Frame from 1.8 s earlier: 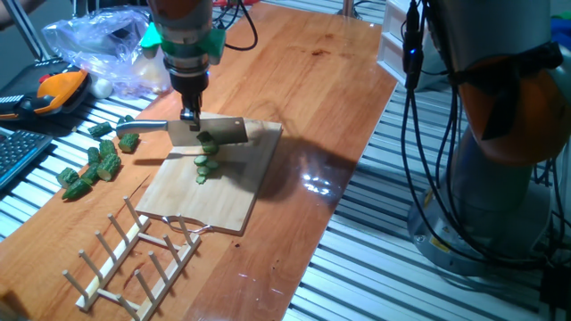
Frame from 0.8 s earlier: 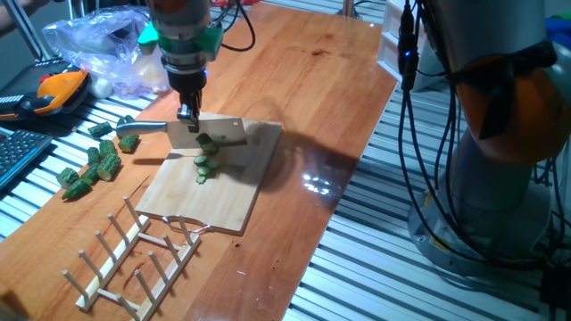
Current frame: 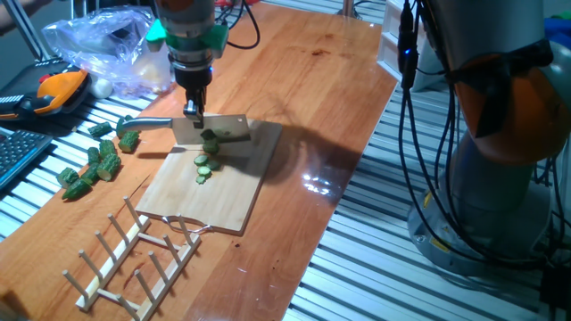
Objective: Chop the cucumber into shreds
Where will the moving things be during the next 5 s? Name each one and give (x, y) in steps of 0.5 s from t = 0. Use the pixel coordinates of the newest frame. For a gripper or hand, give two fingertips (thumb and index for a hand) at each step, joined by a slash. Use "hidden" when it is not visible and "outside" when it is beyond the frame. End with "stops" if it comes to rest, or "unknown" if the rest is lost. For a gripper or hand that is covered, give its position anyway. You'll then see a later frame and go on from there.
steel cleaver: (194, 128) (196, 132) (197, 130) (197, 124) (196, 118) (198, 122) (196, 122) (193, 117) (192, 116) (192, 120) (190, 128)
gripper: (196, 126)/(197, 125) (199, 131)/(199, 131) (198, 126)/(198, 125) (196, 117)/(197, 116) (198, 116)/(199, 115) (200, 119)/(200, 119) (202, 125)/(202, 124) (195, 110)/(195, 109) (194, 115)/(194, 114) (194, 117)/(194, 116) (191, 125)/(192, 125)

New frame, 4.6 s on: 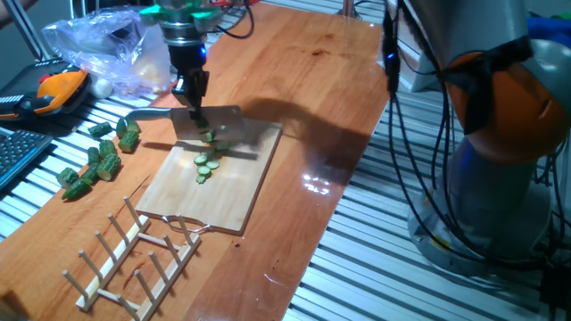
steel cleaver: (192, 121) (190, 130) (190, 140) (190, 142) (191, 146) (191, 150) (192, 150) (192, 145) (190, 142) (191, 144) (192, 152)
green cucumber: (207, 152) (204, 157) (204, 160) stops
gripper: (194, 118)/(194, 118) (190, 128)/(190, 128) (188, 136)/(189, 135) (189, 139)/(189, 138) (192, 147)/(192, 146) (193, 144)/(194, 143) (194, 151)/(194, 150) (192, 138)/(192, 138) (190, 139)/(190, 138) (190, 138)/(190, 137) (193, 148)/(193, 148)

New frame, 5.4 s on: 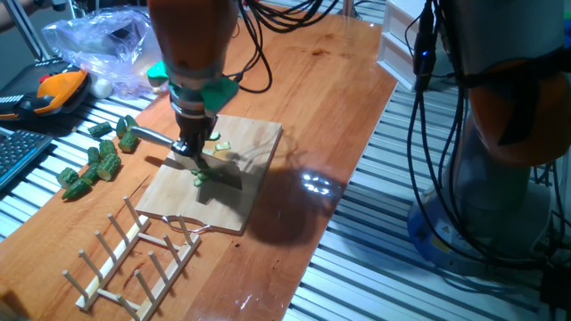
steel cleaver: (194, 161) (191, 141) (186, 134) (182, 129) (177, 127) (175, 124) (173, 122) (171, 120) (171, 118) (170, 119) (165, 129)
tapered cucumber end piece: (77, 189) (77, 189) (77, 189) (77, 189) (77, 189) (84, 186) (119, 172) (154, 157) (168, 146) (115, 161) (57, 186)
human hand: outside outside outside outside outside outside outside (160, 150)/(170, 160) (159, 143)/(168, 154) (104, 156)/(113, 166) (41, 178)/(50, 184)
gripper: (194, 157)/(195, 157) (191, 137)/(191, 137) (186, 131)/(187, 130) (180, 124)/(181, 123) (176, 123)/(177, 123) (175, 119)/(176, 118) (176, 115)/(177, 114) (173, 114)/(174, 113) (170, 113)/(170, 112) (170, 112)/(170, 112) (163, 121)/(164, 120)

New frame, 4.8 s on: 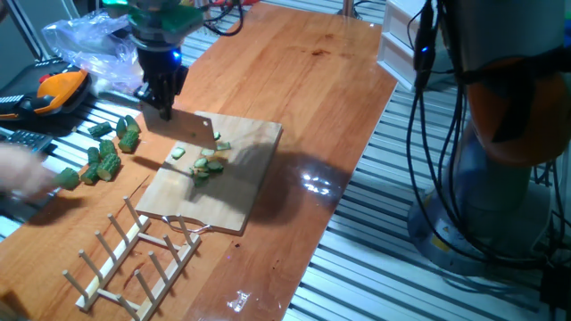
steel cleaver: (167, 120) (162, 143) (161, 167) (158, 166) (155, 165) (150, 164) (141, 165) (132, 170) (125, 181) (118, 192) (124, 201)
tapered cucumber end piece: (62, 180) (48, 195) stops
human hand: (51, 174)/(59, 184) (25, 185)/(37, 184) outside outside outside outside outside outside outside outside outside
gripper: (166, 114)/(167, 114) (158, 131)/(159, 130) (157, 158)/(158, 158) (155, 156)/(156, 156) (151, 157)/(152, 156) (150, 156)/(151, 156) (150, 157)/(150, 156) (124, 161)/(125, 160) (110, 188)/(111, 187) (111, 184)/(112, 183) (116, 184)/(117, 184)

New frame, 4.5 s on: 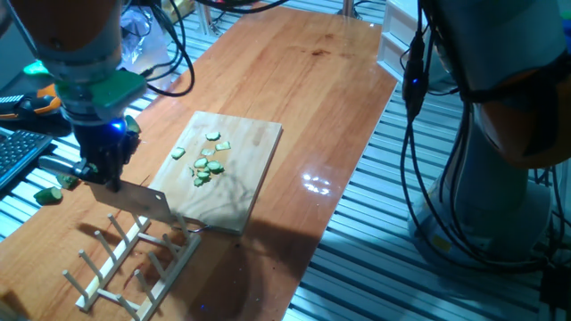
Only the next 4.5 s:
steel cleaver: (118, 192) (124, 201) (130, 210) (136, 220) (140, 223) (145, 230) stops
gripper: (111, 184)/(112, 183) (116, 185)/(117, 184) (129, 204)/(130, 203) (135, 215)/(136, 214) (133, 216)/(137, 213) (130, 216)/(140, 205) (131, 214)/(141, 203) (126, 190)/(127, 189) (120, 169)/(120, 169) (120, 169)/(120, 169)

